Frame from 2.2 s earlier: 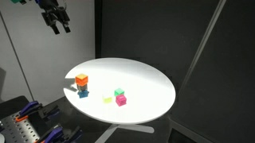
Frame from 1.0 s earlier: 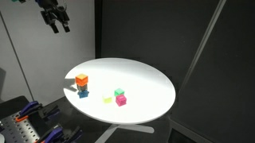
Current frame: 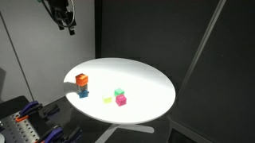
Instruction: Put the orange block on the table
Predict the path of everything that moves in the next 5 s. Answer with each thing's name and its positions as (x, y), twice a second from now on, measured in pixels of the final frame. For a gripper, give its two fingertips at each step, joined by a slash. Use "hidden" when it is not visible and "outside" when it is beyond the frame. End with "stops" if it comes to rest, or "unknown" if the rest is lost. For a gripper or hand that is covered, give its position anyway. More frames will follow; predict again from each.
gripper: (72, 35)/(63, 30) (77, 44)/(68, 39) (84, 51)/(74, 47) (86, 59)/(75, 55) (88, 65)/(76, 62) (89, 69)/(77, 66) (87, 71)/(76, 67) (86, 74)/(76, 70) (85, 76)/(76, 71) (87, 76)/(77, 72) (87, 78)/(78, 73)

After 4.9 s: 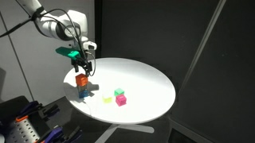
orange block: (82, 80) (82, 80) (82, 80) (82, 77) (80, 73) (87, 69) (93, 68) (99, 69) (103, 71) (104, 77) (104, 80)
gripper: (87, 77)/(78, 73) (87, 79)/(77, 75) (85, 81)/(78, 77) (85, 79)/(79, 76) (83, 73)/(77, 71) (89, 69)/(84, 67) (96, 66)/(91, 63) (101, 68)/(96, 66) (105, 72)/(100, 69) (106, 77)/(101, 74) (106, 80)/(101, 77)

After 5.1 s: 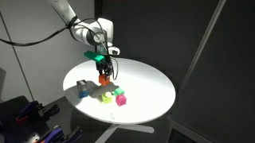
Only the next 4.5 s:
orange block: (104, 80) (102, 83) (99, 86) (97, 88) stops
gripper: (106, 80)/(101, 77) (108, 80)/(100, 75) (109, 78)/(100, 73) (107, 70)/(98, 65) (98, 64)/(89, 59) (88, 58)/(78, 53) (78, 52)/(68, 47) (74, 48)/(63, 42) stops

